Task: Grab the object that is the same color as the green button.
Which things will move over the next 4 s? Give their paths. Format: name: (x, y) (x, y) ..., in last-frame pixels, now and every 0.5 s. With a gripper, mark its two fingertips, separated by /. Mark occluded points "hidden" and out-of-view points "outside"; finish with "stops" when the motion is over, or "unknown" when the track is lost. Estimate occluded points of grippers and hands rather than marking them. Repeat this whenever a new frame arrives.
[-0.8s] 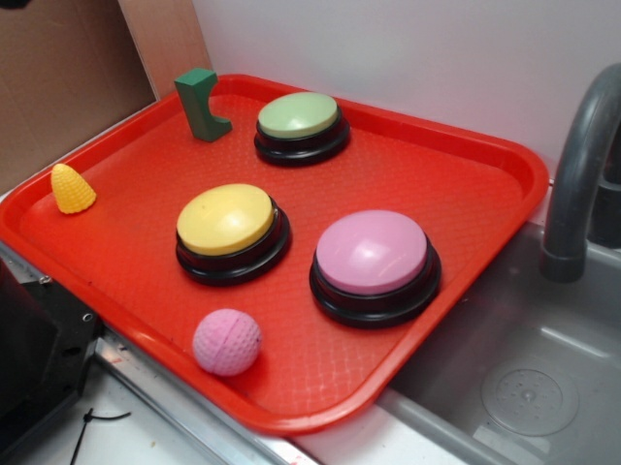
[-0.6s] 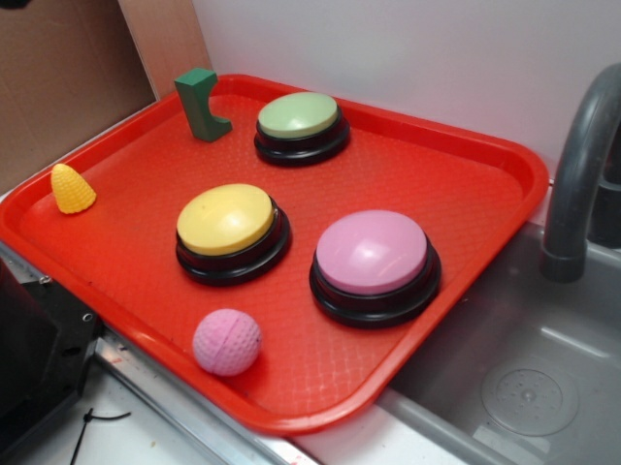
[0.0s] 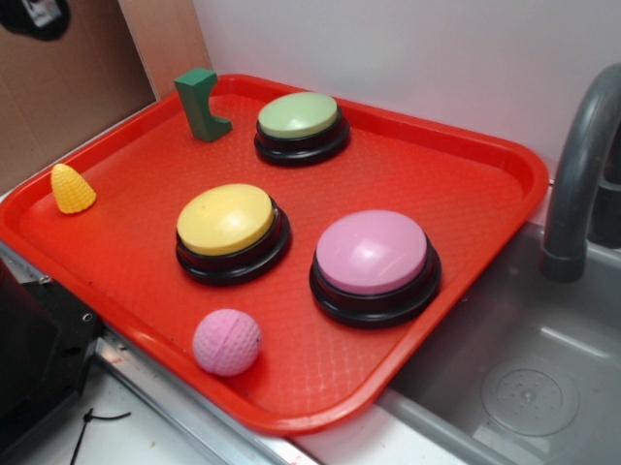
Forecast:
green arch block: (202, 106) (202, 106) (202, 106) (202, 106) (202, 106) (202, 106) (187, 96) (153, 73) (119, 50)
robot's right gripper: (4, 17)/(59, 31) (63, 66)/(127, 80) (101, 84)/(161, 96) (119, 100)/(174, 106) (153, 100)/(204, 103) (179, 103)/(225, 105) (179, 105)/(216, 108) (154, 90)/(197, 97) (118, 51)/(163, 51)

